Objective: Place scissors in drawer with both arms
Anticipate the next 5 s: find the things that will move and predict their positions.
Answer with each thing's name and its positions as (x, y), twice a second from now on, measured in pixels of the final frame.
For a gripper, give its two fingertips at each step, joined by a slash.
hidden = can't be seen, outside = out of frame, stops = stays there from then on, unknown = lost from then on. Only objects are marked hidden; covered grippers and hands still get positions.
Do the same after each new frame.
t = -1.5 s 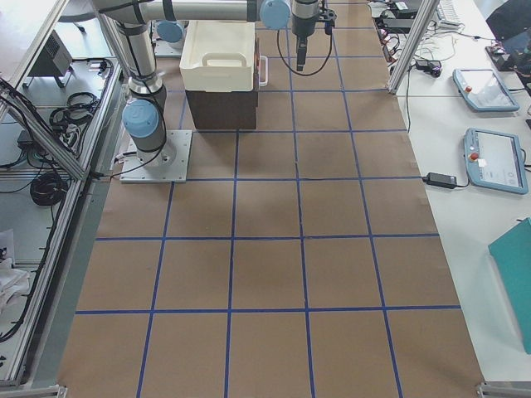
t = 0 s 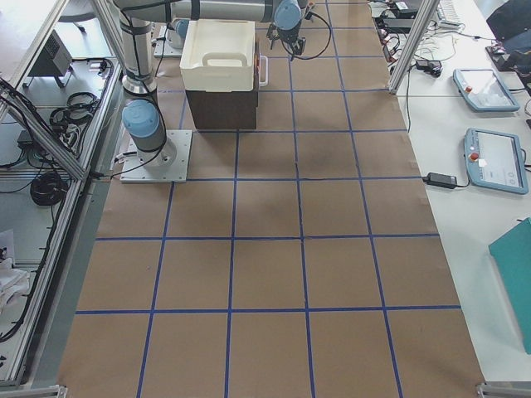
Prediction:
wooden drawer with white handle: (236, 75) (236, 75) (236, 75) (236, 75) (236, 75) (236, 75) (237, 75) (243, 75) (249, 75) (263, 75) (273, 75)
robot's left gripper: outside outside outside outside/(292, 0) (310, 6)/(296, 8) (315, 8)/(300, 11) (317, 10)/(302, 13) (314, 13)/(304, 14) (313, 12)/(307, 13) (314, 8)/(308, 9) (317, 3)/(311, 4)
robot's right gripper: (273, 50)/(291, 61) (272, 66)/(292, 70) (270, 71)/(289, 74) (267, 70)/(286, 74) (263, 69)/(281, 75) (262, 71)/(280, 76) (262, 73)/(278, 78) (266, 76)/(276, 79) (274, 74)/(280, 75) (288, 75)/(293, 76) (298, 75)/(303, 76)

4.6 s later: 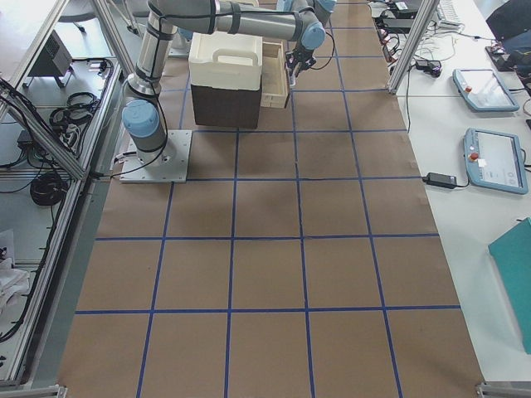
wooden drawer with white handle: (265, 75) (275, 76) (281, 76) stops
orange-handled scissors: hidden hidden hidden hidden hidden hidden hidden (277, 54) (276, 58) (274, 64) (272, 68)
robot's left gripper: (314, 7)/(308, 8) (317, 2)/(311, 3) outside outside outside (311, 15)/(304, 16) (298, 36)/(291, 37) (282, 53)/(275, 54) (277, 61)/(270, 62) (277, 62)/(269, 63) (281, 59)/(266, 61)
robot's right gripper: (290, 76)/(295, 76) (300, 75)/(305, 75) (309, 73)/(315, 73) (310, 68)/(326, 68) (305, 63)/(328, 67) (289, 61)/(305, 75) (289, 51)/(294, 66) (286, 46)/(291, 61) (290, 48)/(292, 64) (293, 50)/(293, 66) (297, 49)/(297, 65)

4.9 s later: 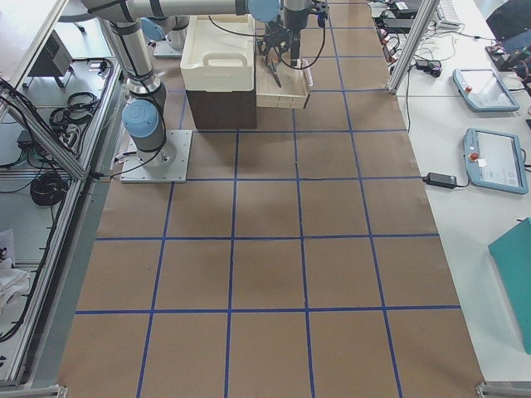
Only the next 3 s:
robot's left gripper: (279, 61)/(267, 62) (284, 48)/(267, 53) (292, 21)/(278, 28) outside/(280, 2) outside outside outside

